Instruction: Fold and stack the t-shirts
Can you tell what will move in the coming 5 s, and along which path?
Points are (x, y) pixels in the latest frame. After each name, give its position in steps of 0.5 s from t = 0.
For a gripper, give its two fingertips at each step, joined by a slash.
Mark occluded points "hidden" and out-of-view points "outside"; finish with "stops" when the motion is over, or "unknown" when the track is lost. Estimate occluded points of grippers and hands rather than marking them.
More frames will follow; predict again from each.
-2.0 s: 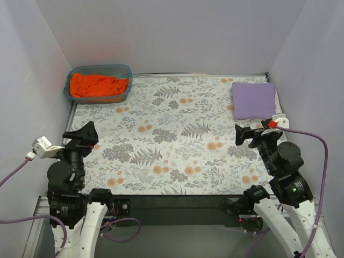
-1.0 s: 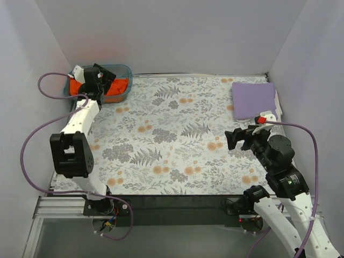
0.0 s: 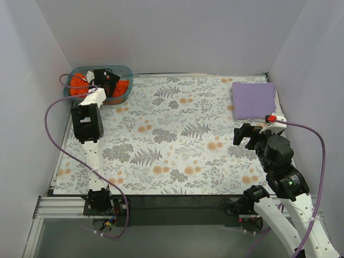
orange t-shirt: (98, 87) (99, 87) (106, 76) (165, 86) (190, 136) (183, 163) (183, 160) (185, 155) (187, 149) stops
robot's left gripper: (112, 94)/(118, 80) (117, 90)/(118, 89) (111, 62)/(112, 60) (162, 26)/(163, 25) (148, 110)/(155, 107) (132, 145)/(143, 137) (129, 158)/(139, 150) (131, 159)/(140, 151) (137, 165)/(145, 156) (144, 169)/(152, 161) (147, 165)/(149, 164)
robot's right gripper: (235, 128)/(258, 129) (237, 126)/(259, 129) (234, 127)/(257, 127) (236, 129)/(259, 128) (231, 135)/(253, 131) (213, 151)/(230, 149) (212, 163)/(224, 164) (213, 126)/(225, 130) (210, 136)/(222, 137) (211, 154)/(224, 155) (209, 164)/(221, 164)

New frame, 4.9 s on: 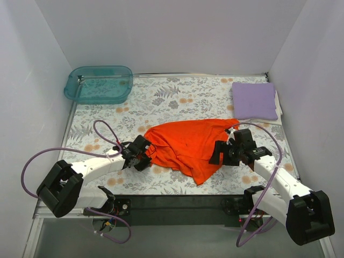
orange t-shirt: (188, 147) (188, 147) (183, 144) (176, 117) (167, 101) (162, 127) (169, 138) (174, 145) stops
robot's left gripper: (148, 165)/(150, 164) (140, 157)/(142, 156) (126, 142)/(127, 141) (101, 73)/(103, 71) (46, 77)/(48, 75) (69, 70)/(71, 68) (114, 114)/(116, 114) (116, 112)/(118, 111) (116, 96)/(117, 95) (111, 106)/(121, 99) (117, 145)/(127, 138)
robot's right gripper: (210, 162)/(222, 163) (208, 167)/(217, 167) (220, 144)/(220, 144) (244, 70)/(245, 70) (258, 87)/(259, 87) (254, 79)/(255, 79) (219, 113)/(220, 113) (213, 105)/(222, 107) (209, 125)/(217, 127) stops

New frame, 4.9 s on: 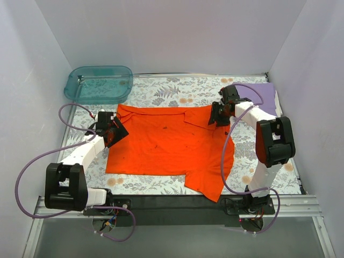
orange t-shirt: (174, 145) (174, 145) (174, 145) (174, 144) (175, 142) (175, 142) (176, 144) (179, 149) stops
robot's left gripper: (116, 141)/(126, 134) (119, 151)/(128, 145) (120, 150)/(128, 144) (122, 151)/(129, 145) (122, 154)/(130, 147) (120, 148)/(128, 141) (120, 153)/(129, 145) (113, 163)/(121, 154) (117, 135)/(125, 125) (122, 122)/(128, 117) (122, 120)/(127, 116)
robot's right gripper: (209, 124)/(216, 125) (209, 127)/(214, 128) (212, 128)/(213, 128) (212, 105)/(213, 105) (218, 82)/(222, 83) (200, 106)/(210, 107) (202, 147)/(212, 146) (213, 161)/(224, 161) (211, 150)/(221, 149) (210, 153)/(219, 152) (211, 157)/(220, 156)

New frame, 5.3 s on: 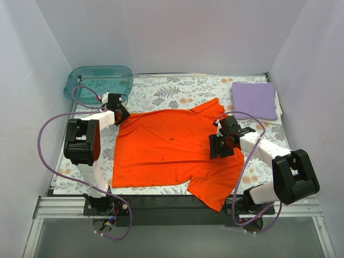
orange t-shirt: (180, 150) (180, 150) (180, 149) (180, 149) (180, 149) (180, 149) (180, 149) (180, 149) (180, 151) (181, 155) (182, 158)
robot's left gripper: (120, 121)/(126, 116) (122, 118)/(124, 117) (121, 113)/(122, 112) (115, 110)/(124, 104) (119, 121)/(128, 115) (123, 121)/(125, 119) (118, 118)/(124, 114) (118, 131)/(132, 124) (124, 157)/(136, 149) (122, 172)/(131, 162) (123, 153)/(134, 144)
robot's right gripper: (211, 157)/(220, 156) (212, 159)/(221, 157) (212, 158)/(221, 158) (214, 158)/(223, 158) (214, 158)/(223, 158) (214, 158)/(223, 158) (214, 158)/(223, 158) (213, 153)/(222, 152) (211, 158)/(221, 157) (213, 173)/(223, 173) (205, 141)/(212, 140)

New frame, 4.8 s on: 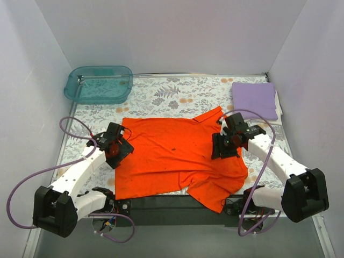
robot's left gripper: (120, 164)/(131, 153) (128, 150)/(138, 144) (129, 155)/(138, 149) (124, 160)/(132, 153) (113, 143)/(123, 135) (114, 126)/(123, 121) (116, 124)/(125, 120) (119, 125)/(124, 122) (119, 126)/(125, 123) (121, 125)/(123, 124) (122, 125)/(123, 125)
robot's right gripper: (212, 158)/(220, 158) (199, 131)/(206, 130) (202, 126)/(209, 125) (203, 145)/(210, 144) (207, 134)/(215, 134) (212, 129)/(219, 129) (214, 131)/(222, 131) (215, 130)/(223, 131) (217, 126)/(225, 127) (219, 123)/(227, 124) (220, 125)/(227, 126)

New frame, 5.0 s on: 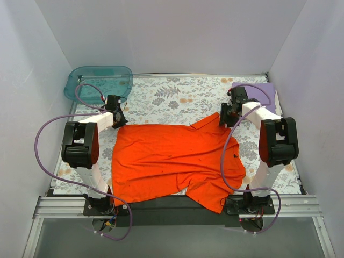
orange t-shirt: (180, 162) (180, 162) (180, 162) (180, 162) (179, 161) (179, 158) (179, 155) (179, 155) (179, 158) (179, 161) (179, 163)
robot's left gripper: (122, 125)/(123, 125) (121, 126)/(122, 125) (121, 126)/(122, 126) (121, 127)/(122, 126) (121, 125)/(122, 125) (118, 123)/(119, 123) (116, 113)/(117, 112) (115, 113)/(116, 112) (110, 116)/(112, 115) (110, 128)/(111, 127) (112, 140)/(113, 139)
robot's right gripper: (220, 125)/(227, 126) (223, 125)/(230, 126) (224, 126)/(229, 127) (224, 131)/(230, 131) (225, 127)/(230, 127) (228, 118)/(229, 118) (229, 110)/(229, 110) (230, 110)/(231, 110) (232, 115)/(233, 115) (232, 124)/(232, 124) (231, 132)/(232, 132)

